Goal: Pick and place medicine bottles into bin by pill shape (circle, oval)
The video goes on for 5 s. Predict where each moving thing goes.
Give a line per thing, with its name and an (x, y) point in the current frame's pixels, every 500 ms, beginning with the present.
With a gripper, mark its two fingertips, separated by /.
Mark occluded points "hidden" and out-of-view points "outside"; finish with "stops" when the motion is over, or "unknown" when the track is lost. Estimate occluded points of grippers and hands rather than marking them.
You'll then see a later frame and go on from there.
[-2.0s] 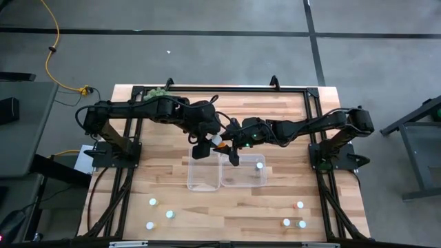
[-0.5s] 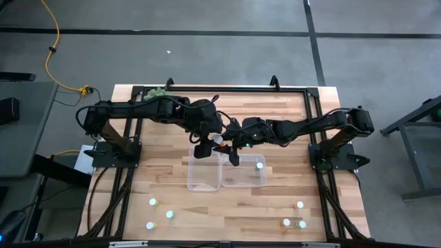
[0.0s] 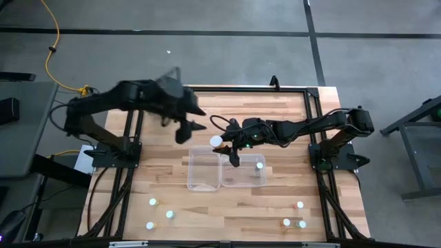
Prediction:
robot's left gripper: (205, 115)/(205, 128) (194, 129)/(194, 139) (199, 143)/(201, 151) (212, 142)/(213, 153) (218, 140)/(219, 151) (220, 141)/(220, 151) (220, 142)/(220, 150) (220, 142)/(220, 149) (220, 142)/(220, 149) (218, 149)/(219, 157) (216, 146)/(217, 153)
robot's right gripper: (213, 150)/(213, 142) (211, 148)/(212, 141) (209, 147)/(209, 140) (208, 147)/(208, 139) (208, 148)/(207, 140) (208, 149)/(208, 141) (208, 149)/(208, 141) (208, 150)/(208, 141) (212, 149)/(211, 137) (228, 149)/(228, 136) (223, 149)/(223, 135)

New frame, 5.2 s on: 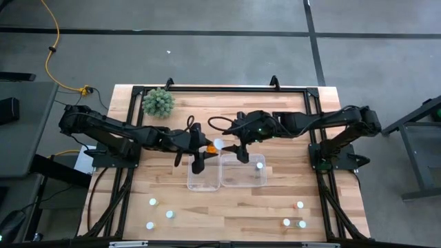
orange pill bottle with white cap: (215, 146) (216, 147) (218, 147) (218, 147) (224, 148) (240, 151) (247, 156) hidden hidden hidden hidden
robot's left gripper: (216, 146)/(217, 154) (218, 147)/(219, 154) (220, 147)/(221, 155) (220, 147)/(221, 155) (216, 147)/(217, 159) (190, 123)/(191, 136) (176, 121)/(176, 130) stops
robot's right gripper: (222, 149)/(222, 135) (219, 151)/(219, 138) (220, 152)/(220, 141) (220, 151)/(220, 142) (224, 150)/(224, 141) (244, 158)/(243, 149) (249, 159)/(249, 150) (245, 166)/(247, 157) (246, 169)/(247, 160) stops

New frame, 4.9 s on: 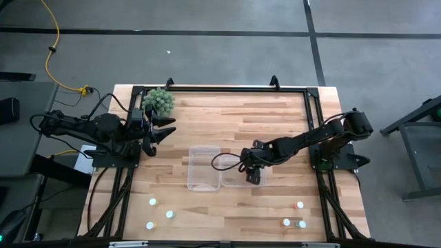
robot's left gripper: (176, 121)/(176, 128) (176, 121)/(176, 128) (176, 121)/(177, 129) (178, 123)/(179, 131) (181, 125)/(181, 133) (172, 154)/(168, 166) (150, 191)/(144, 203) (153, 197)/(146, 208) (157, 198)/(150, 209) stops
robot's right gripper: (245, 171)/(247, 161) (245, 166)/(247, 153) (251, 152)/(254, 141) (252, 149)/(253, 135) (252, 149)/(253, 136) (252, 147)/(253, 134) stops

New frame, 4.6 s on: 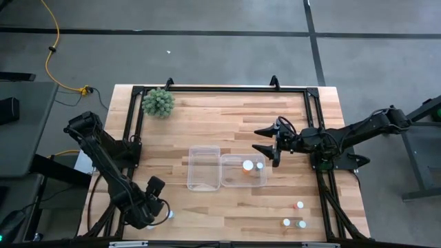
robot's left gripper: (156, 198)/(149, 209) (156, 199)/(150, 208) (156, 199)/(150, 208) (156, 200)/(151, 207) (155, 201)/(151, 206) (155, 201)/(151, 206) (158, 189)/(155, 195) (192, 152)/(191, 158) (201, 152)/(200, 157) (202, 156)/(201, 161) (199, 154)/(198, 159)

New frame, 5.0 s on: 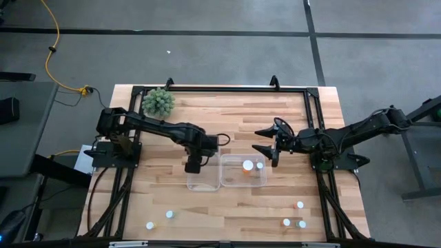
robot's left gripper: (199, 154)/(198, 159) (199, 152)/(197, 158) (199, 151)/(197, 160) (204, 144)/(203, 153) (206, 129)/(206, 139) (186, 132)/(185, 140) stops
robot's right gripper: (252, 146)/(254, 133) (252, 146)/(254, 133) (252, 146)/(254, 133) (252, 146)/(254, 133) (252, 146)/(254, 133) (252, 145)/(254, 133) (252, 149)/(254, 137) (284, 190)/(287, 177) (310, 210)/(313, 198) (302, 213)/(305, 200) (296, 212)/(299, 200)

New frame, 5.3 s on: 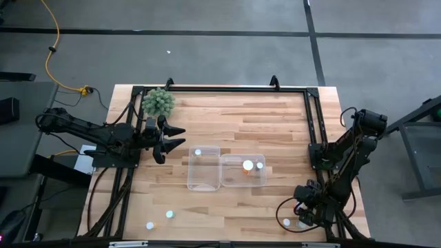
small red bottle with white cap: (298, 205) (298, 205) (298, 205) (298, 205) (298, 205) (298, 205) (298, 205) (289, 196) (272, 178) (255, 159) (251, 156)
robot's left gripper: (186, 131)/(185, 140) (186, 131)/(186, 140) (186, 131)/(186, 140) (186, 131)/(186, 140) (186, 132)/(186, 141) (186, 132)/(186, 141) (186, 132)/(186, 141) (186, 132)/(186, 141) (204, 148)/(203, 159) (233, 154)/(232, 165) (247, 150)/(247, 160)
robot's right gripper: (296, 212)/(299, 200) (297, 211)/(299, 203) (297, 212)/(300, 204) (298, 211)/(302, 202) (296, 207)/(301, 199) (300, 208)/(303, 200) (299, 206)/(301, 202) (292, 203)/(294, 198) (271, 182)/(271, 177) (253, 161)/(253, 155) (252, 158)/(252, 153)

